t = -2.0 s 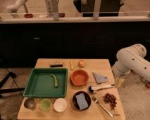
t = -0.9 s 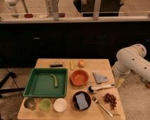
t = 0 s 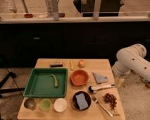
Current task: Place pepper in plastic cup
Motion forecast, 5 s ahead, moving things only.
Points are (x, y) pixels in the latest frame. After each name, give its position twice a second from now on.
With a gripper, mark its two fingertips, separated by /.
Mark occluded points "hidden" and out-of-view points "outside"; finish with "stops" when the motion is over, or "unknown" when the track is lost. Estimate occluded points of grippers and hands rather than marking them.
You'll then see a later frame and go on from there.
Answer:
robot's right gripper: (115, 87)/(111, 70) (114, 84)/(105, 68) (107, 82)/(93, 70) (107, 82)/(92, 71) (103, 81)/(87, 71) (89, 80)/(72, 73) (76, 77)/(60, 74) (71, 77)/(55, 74) (69, 77)/(53, 76) (70, 77)/(53, 76) (63, 76)/(47, 75)

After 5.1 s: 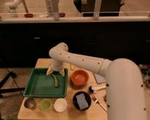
green pepper: (55, 80) (55, 80) (55, 80) (55, 80) (55, 80) (55, 81) (54, 80) (52, 79) (49, 81) (46, 87) (43, 94)
robot's right gripper: (62, 75)/(46, 75) (58, 76)/(43, 76) (58, 79)/(44, 78) (60, 81)/(45, 80) (59, 82)/(47, 81) (54, 82)/(51, 82) (53, 81)/(52, 81) (51, 80)/(50, 80) (48, 82)/(46, 82) (44, 89)/(42, 89) (42, 96)/(40, 96)

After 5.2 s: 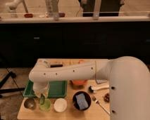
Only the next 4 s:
green pepper: (42, 96) (41, 99) (41, 101) (42, 103) (43, 104) stops
robot's right gripper: (41, 97)/(39, 97) (38, 100)/(37, 100) (39, 102)/(38, 102) (41, 103)/(39, 103) (41, 104)/(40, 104) (42, 105)/(40, 105) (42, 105)/(40, 105) (42, 105)/(40, 105) (45, 105)/(37, 105)

